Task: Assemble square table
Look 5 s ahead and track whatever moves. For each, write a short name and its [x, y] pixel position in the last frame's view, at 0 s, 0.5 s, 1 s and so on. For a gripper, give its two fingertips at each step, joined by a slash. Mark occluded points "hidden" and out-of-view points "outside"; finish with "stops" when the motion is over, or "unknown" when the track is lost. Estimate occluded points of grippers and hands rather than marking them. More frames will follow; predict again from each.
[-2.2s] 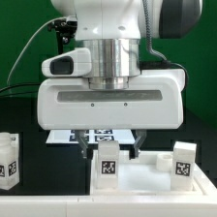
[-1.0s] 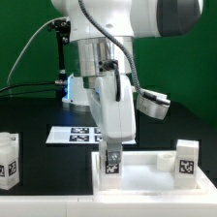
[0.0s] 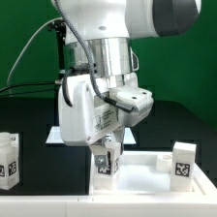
white square tabletop: [144, 180] [144, 180] [144, 180] [144, 180] [144, 180] [144, 180] [144, 180] [144, 180] [140, 179] [127, 170] [121, 166]
white table leg with tags: [107, 165] [107, 165] [107, 165] [107, 165] [107, 165] [107, 165] [107, 165] [107, 165] [102, 163] [94, 159] [115, 156]
white table leg with tags: [183, 167] [183, 167] [183, 167] [183, 167] [183, 167] [183, 167] [183, 167] [183, 167] [178, 166] [167, 158] [169, 148]
gripper: [115, 154]/[104, 164] [119, 129]/[109, 138] [119, 132]/[108, 142] [137, 121]/[136, 130] [136, 124]/[136, 133] [140, 132]/[141, 142] [135, 139]/[136, 150] [133, 153]/[133, 164] [133, 158]/[133, 159] [117, 149]/[117, 150] [101, 149]/[102, 150]

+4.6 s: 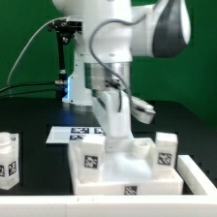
white square tabletop: [124, 168] [120, 165] [119, 160] [119, 158] [107, 152] [95, 146] [103, 146] [119, 151] [125, 157] [131, 164] [136, 169]
white table leg with tags: [92, 159] [121, 155] [143, 151] [155, 144] [145, 135] [135, 126] [144, 125] [156, 127] hidden hidden hidden
white table leg with tags: [165, 156] [171, 146] [162, 136] [146, 130] [119, 124] [93, 118] hidden hidden [86, 132] [94, 137] [100, 140]
gripper: [107, 147]/[107, 148] [98, 149]/[100, 150] [83, 148]/[85, 149] [75, 150]/[78, 150] [69, 149]/[72, 148] [70, 149]/[72, 148] [111, 155]/[112, 154] [113, 158]/[114, 157] [122, 164]/[122, 163] [137, 177]/[136, 176] [135, 180]/[135, 179]

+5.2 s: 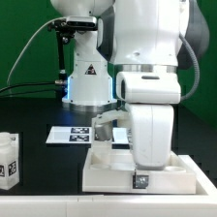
white square tabletop: [137, 170] [147, 174] [147, 180] stops
white table leg with tags: [102, 141] [106, 142] [106, 144] stops
gripper: [140, 183]/[140, 182] [152, 188]/[152, 187] [151, 193]/[150, 191] [153, 182]/[149, 169] [145, 178]/[151, 164] [95, 164]/[123, 152] [56, 158]/[99, 152] [59, 156]/[106, 155] [28, 148]/[72, 153] outside/[42, 149] outside/[38, 150]

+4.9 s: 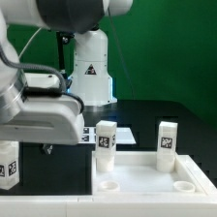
white table leg with tags: [6, 162] [8, 162] [8, 162] [15, 161] [21, 160] [19, 161] [14, 158] [20, 145] [23, 149] [27, 151] [37, 143]
gripper: outside/[41, 149] outside/[39, 152] outside/[36, 154] [1, 156]/[41, 158] outside/[32, 154] [2, 156]/[24, 158] [6, 152]/[24, 153] [9, 140]/[26, 141] [15, 149]/[31, 150] [18, 148]/[34, 150] [33, 135]/[48, 137]

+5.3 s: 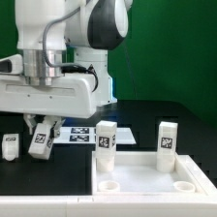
white table leg with tags: [43, 138] [55, 135] [56, 139] [58, 142] [60, 143] stops
gripper: [37, 134]/[51, 136] [49, 131]/[61, 133] [53, 137]/[65, 139] [55, 139]/[67, 141] [50, 133]/[76, 135] [55, 128]/[80, 130] [46, 128]/[72, 130] [45, 130]/[71, 132] [45, 134]/[70, 138] [47, 136]/[70, 141] [47, 138]/[70, 144]

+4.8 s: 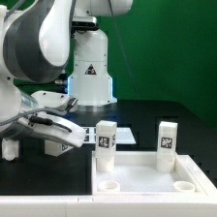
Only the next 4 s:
white table leg with tags: [61, 144] [60, 144] [59, 141] [58, 126] [64, 121] [75, 120] [103, 123] [136, 127] [165, 135]
gripper: [47, 136]/[70, 141] [49, 140]/[67, 145] [53, 137]/[63, 139] [50, 127]/[62, 127] [61, 114]/[77, 113] [69, 113]/[86, 113] [90, 116]/[109, 115] [137, 121]/[157, 120] [147, 124]/[167, 124]

